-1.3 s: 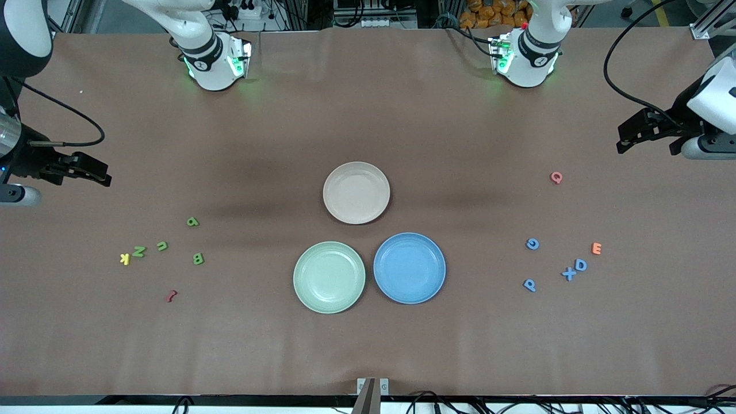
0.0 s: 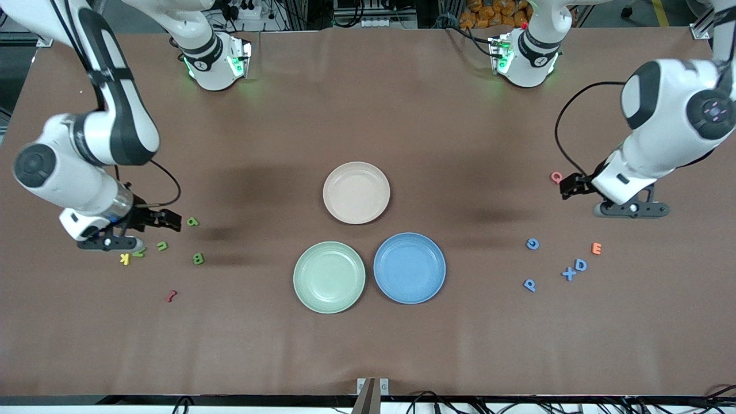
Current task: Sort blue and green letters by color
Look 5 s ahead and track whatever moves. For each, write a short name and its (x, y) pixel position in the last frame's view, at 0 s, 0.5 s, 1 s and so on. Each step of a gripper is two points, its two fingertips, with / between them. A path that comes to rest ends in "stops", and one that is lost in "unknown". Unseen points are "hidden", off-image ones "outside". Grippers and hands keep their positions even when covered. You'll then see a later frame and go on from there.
green letter B: (198, 259) (198, 259) (198, 259) (198, 259) (198, 259) hidden (236, 258) (268, 258) (310, 261) (324, 264) (323, 264)
robot's left gripper: (565, 197)/(602, 198) (528, 222)/(559, 221) (525, 238)/(556, 237) (525, 240)/(555, 239) (524, 244)/(553, 242) (522, 246)/(551, 244) (522, 246)/(551, 244) (524, 247)/(545, 245) (530, 249)/(541, 247) (487, 247)/(498, 244) (427, 237)/(438, 232)
robot's right gripper: (145, 228)/(178, 228) (178, 250)/(209, 247) (183, 262)/(212, 255) (188, 260)/(212, 255) (189, 261)/(208, 257) (192, 262)/(200, 260) (202, 266)/(211, 266) (268, 260)/(276, 262) (309, 263)/(317, 266) (311, 264)/(331, 273) (257, 252)/(288, 261)

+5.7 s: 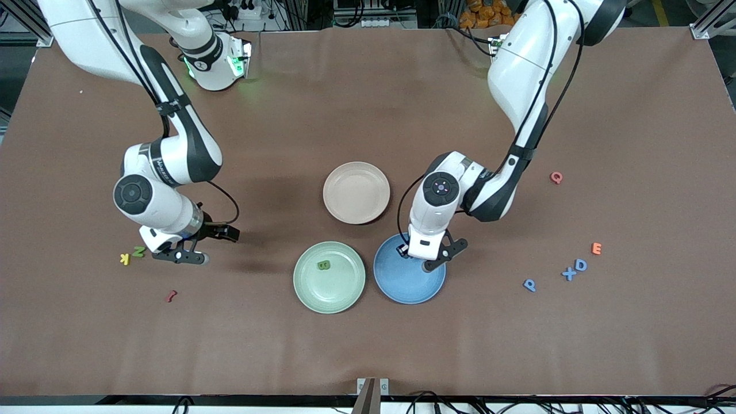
robot's left gripper: (410, 255)/(420, 249) (416, 263)/(440, 249) (490, 278)/(519, 265) (531, 286)/(554, 267) (529, 292)/(548, 269) (516, 293)/(534, 272) (518, 294)/(536, 273) (525, 291)/(531, 283) (519, 288)/(525, 282) (470, 265)/(477, 259) (428, 248)/(435, 242)
robot's right gripper: (203, 235)/(234, 239) (175, 224)/(204, 225) (174, 222)/(198, 221) (179, 224)/(201, 223) (183, 224)/(203, 223) (186, 224)/(203, 223) (187, 225)/(198, 223) (189, 227)/(200, 226) (232, 240)/(244, 242) (292, 258)/(303, 263) (316, 267)/(326, 272)

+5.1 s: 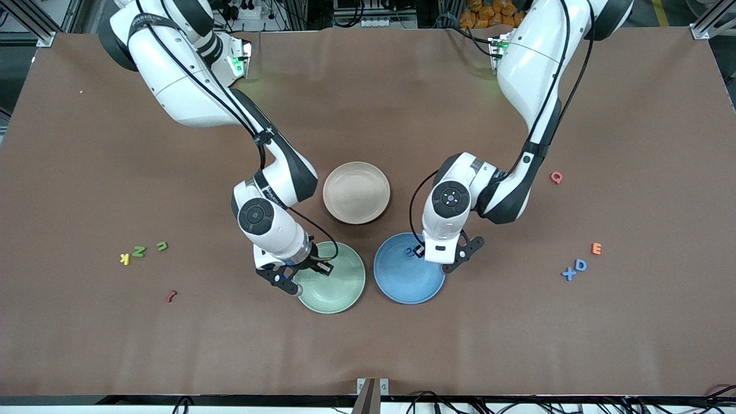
robot's left gripper: (429, 250)/(436, 244) (424, 258)/(442, 244) (474, 275)/(500, 258) (532, 265)/(564, 257) (570, 263)/(604, 265) (571, 261)/(604, 266) (572, 258)/(604, 263) (571, 261)/(602, 266) (578, 265)/(591, 267) (573, 269)/(585, 269) (538, 270)/(550, 268)
robot's right gripper: (317, 267)/(327, 272) (300, 263)/(326, 278) (231, 247)/(262, 256) (165, 229)/(196, 233) (143, 238)/(170, 240) (150, 246)/(171, 247) (150, 247)/(169, 248) (154, 247)/(170, 247) (158, 248)/(168, 248) (176, 256)/(186, 257) (231, 259)/(241, 262)

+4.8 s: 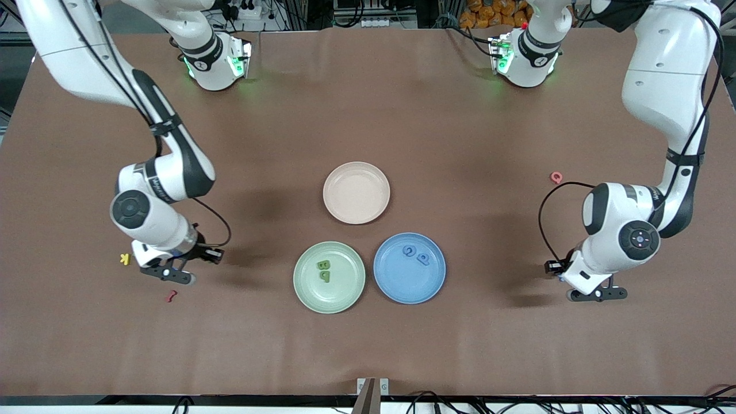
robot's left gripper: (555, 272)/(567, 271) (489, 256)/(500, 251) (428, 252)/(436, 245) (401, 255)/(409, 248) (398, 264)/(415, 249) (433, 274)/(457, 257) (516, 277)/(545, 266) (555, 275)/(584, 262) (550, 274)/(576, 260) (552, 284)/(577, 268) (553, 285)/(577, 270)
robot's right gripper: (207, 258)/(217, 261) (269, 260)/(278, 264) (300, 264)/(309, 270) (303, 266)/(315, 274) (275, 261)/(300, 279) (213, 250)/(244, 263) (154, 243)/(185, 247) (130, 242)/(159, 242) stops

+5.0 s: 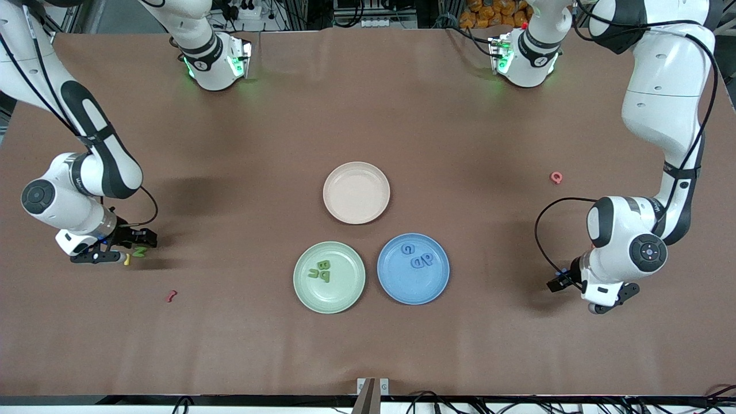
green letter N: (139, 251) (139, 251) (139, 251) (139, 251) (140, 252) (157, 254) (182, 256) hidden hidden hidden (309, 267)
blue letter X: (562, 275) (559, 275) (543, 281) (513, 284) hidden hidden hidden (398, 280) stops
robot's left gripper: (553, 285)/(577, 270) (557, 282)/(566, 277) (555, 286)/(564, 280) (511, 289)/(519, 281) (445, 273)/(452, 264) (404, 267)/(411, 259) (400, 273)/(410, 261) (409, 282)/(430, 261) (459, 271)/(487, 257) (510, 225)/(544, 221) (551, 205)/(586, 205)
robot's right gripper: (131, 246)/(154, 244) (132, 246)/(155, 245) (130, 248)/(151, 247) (131, 250)/(147, 249) (133, 251)/(144, 251) (151, 253)/(161, 253) (206, 256)/(216, 260) (273, 252)/(283, 258) (303, 257)/(312, 264) (308, 259)/(322, 271) (293, 254)/(317, 273)

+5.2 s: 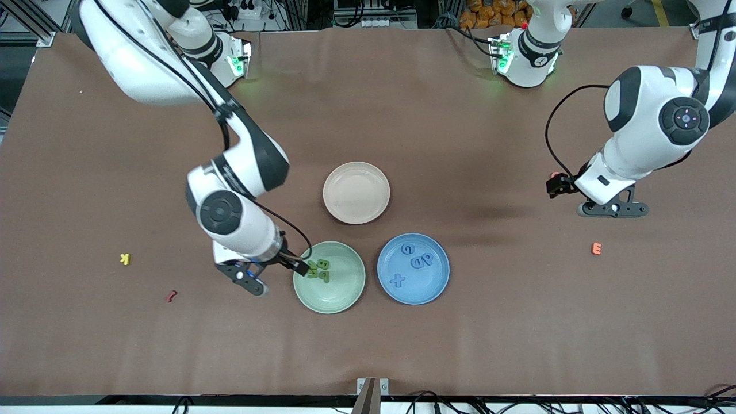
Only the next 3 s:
robot's left gripper: (552, 196)/(589, 197) (558, 187)/(598, 188) (581, 167)/(627, 168) (605, 156)/(653, 156) (611, 156)/(660, 156) stops
robot's right gripper: (274, 250)/(302, 268) (193, 219)/(233, 230) (86, 183)/(133, 185) (41, 169)/(90, 167) (40, 160)/(89, 158) (38, 159)/(88, 156) (49, 159)/(96, 155)

